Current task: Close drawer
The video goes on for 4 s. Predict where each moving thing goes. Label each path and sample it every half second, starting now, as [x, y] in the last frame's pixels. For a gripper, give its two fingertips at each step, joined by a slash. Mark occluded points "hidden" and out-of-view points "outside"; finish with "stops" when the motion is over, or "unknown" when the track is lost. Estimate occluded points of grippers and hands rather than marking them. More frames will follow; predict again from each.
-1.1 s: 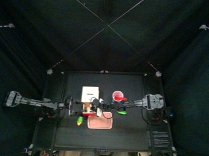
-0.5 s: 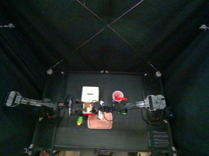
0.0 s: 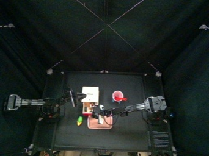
wooden drawer with red front: [90, 109] [90, 109] [90, 109] [90, 109] [90, 106] [90, 103] [90, 100] stops
robot's left gripper: [85, 93]/[86, 97] [85, 83]/[88, 85] [91, 83]/[93, 84] [90, 83]/[93, 85] [90, 83]/[93, 85] [90, 83]/[93, 85] [90, 83]/[93, 85] [89, 82]/[92, 83] [86, 89]/[88, 92]
robot's right gripper: [91, 118]/[91, 115] [91, 119]/[92, 115] [91, 120]/[91, 116] [91, 120]/[91, 116] [90, 114]/[91, 111] [89, 110]/[90, 106] [90, 105]/[90, 102] [89, 105]/[90, 102] [89, 110]/[90, 107]

